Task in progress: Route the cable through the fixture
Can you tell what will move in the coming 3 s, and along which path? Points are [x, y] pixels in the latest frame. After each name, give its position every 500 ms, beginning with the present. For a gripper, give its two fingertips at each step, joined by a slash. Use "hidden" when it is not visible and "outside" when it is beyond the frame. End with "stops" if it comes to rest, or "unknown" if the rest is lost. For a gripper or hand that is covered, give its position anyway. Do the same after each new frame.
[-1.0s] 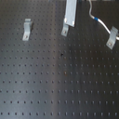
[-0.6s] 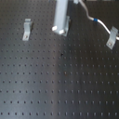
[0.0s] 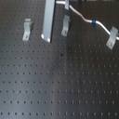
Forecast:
white cable with blue tape: [87, 21] [86, 21] [83, 22] [82, 23] [82, 23] stops
robot gripper: [67, 9]/[68, 7] [63, 10]/[64, 8] [61, 10]/[62, 8] [59, 13]/[60, 11] [59, 15]/[61, 14] [59, 18]/[61, 16] [59, 19]/[61, 17]

